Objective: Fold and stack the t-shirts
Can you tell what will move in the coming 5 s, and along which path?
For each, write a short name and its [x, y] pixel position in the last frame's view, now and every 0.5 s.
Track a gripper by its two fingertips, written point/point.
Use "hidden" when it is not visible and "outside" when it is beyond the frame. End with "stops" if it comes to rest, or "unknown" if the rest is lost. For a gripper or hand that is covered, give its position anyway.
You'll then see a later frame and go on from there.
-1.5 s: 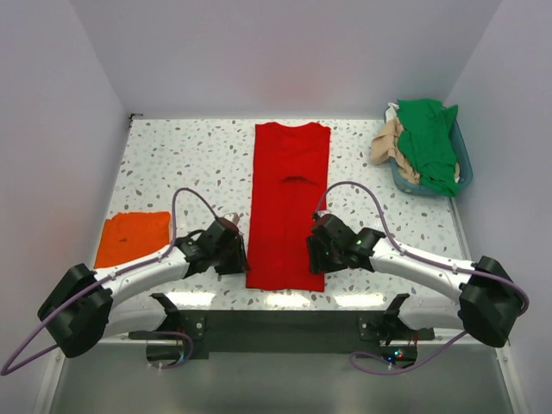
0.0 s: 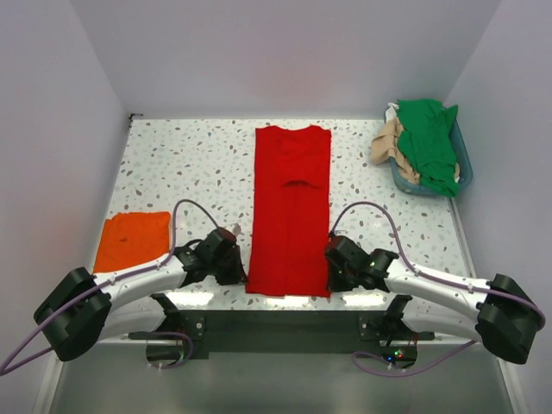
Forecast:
red t-shirt: [292, 211] [292, 199] [292, 187] [294, 180] stops
robot's left gripper: [248, 281]/[248, 281] [252, 279]/[252, 279] [270, 220]/[270, 220] [263, 195]/[263, 195] [254, 186]/[264, 182] [263, 189]/[263, 189] [268, 218]/[268, 218] [261, 214]/[267, 212] [251, 232]/[260, 228] [255, 233]/[262, 229] [260, 230]/[261, 230]
robot's right gripper: [327, 288]/[328, 288] [328, 281]/[329, 281] [325, 215]/[325, 215] [327, 186]/[327, 186] [326, 182]/[335, 185] [322, 190]/[332, 192] [326, 224]/[334, 225] [329, 222]/[339, 224] [327, 220]/[336, 223] [328, 225]/[336, 228] [328, 224]/[331, 225]

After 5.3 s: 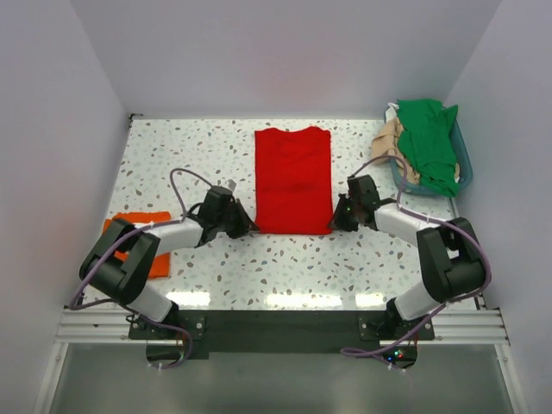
red t-shirt: [293, 181] [293, 202] [295, 211] [294, 198] [293, 182] [294, 182] [294, 182] [295, 191] [297, 207] stops
robot's left gripper: [258, 229]/[258, 229] [252, 250]/[252, 250] [252, 259]/[252, 259] [257, 196]/[257, 196] [262, 150]/[262, 150] [247, 167]/[257, 160] [274, 172]/[275, 172] [271, 203]/[271, 203] [264, 227]/[264, 226] [259, 201]/[271, 197] [260, 201]/[268, 198]
robot's right gripper: [329, 226]/[329, 226] [334, 246]/[334, 246] [338, 258]/[339, 258] [329, 203]/[329, 203] [327, 160]/[327, 160] [332, 165]/[343, 173] [316, 164]/[324, 168] [317, 200]/[324, 203] [326, 220]/[334, 223] [320, 180]/[329, 183] [327, 181]/[333, 184]

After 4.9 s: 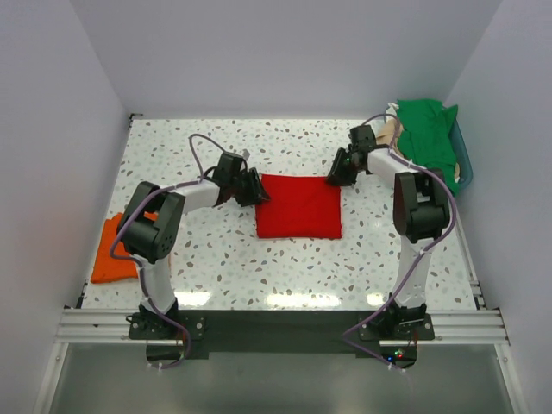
red t-shirt: [298, 207] [298, 207] [301, 208] [281, 200] [212, 179] [160, 185] [147, 193] [139, 198] [136, 200] [137, 218] [133, 238]
robot's left gripper: [260, 201]/[269, 198] [248, 200]/[263, 195] [263, 208]/[270, 206] [257, 201]/[257, 201] [178, 178]/[178, 178] [133, 182]/[133, 182] [119, 185]/[119, 185] [113, 179]/[113, 179] [109, 180]/[109, 180] [108, 200]/[108, 200] [93, 230]/[114, 200]
robot's right gripper: [326, 181]/[332, 184] [327, 181]/[332, 184] [326, 181]/[331, 183] [324, 164]/[331, 167] [314, 179]/[321, 181] [311, 179]/[319, 181] [313, 181]/[320, 183] [314, 183]/[322, 185] [317, 185]/[324, 187] [319, 197]/[327, 199] [323, 213]/[331, 214]

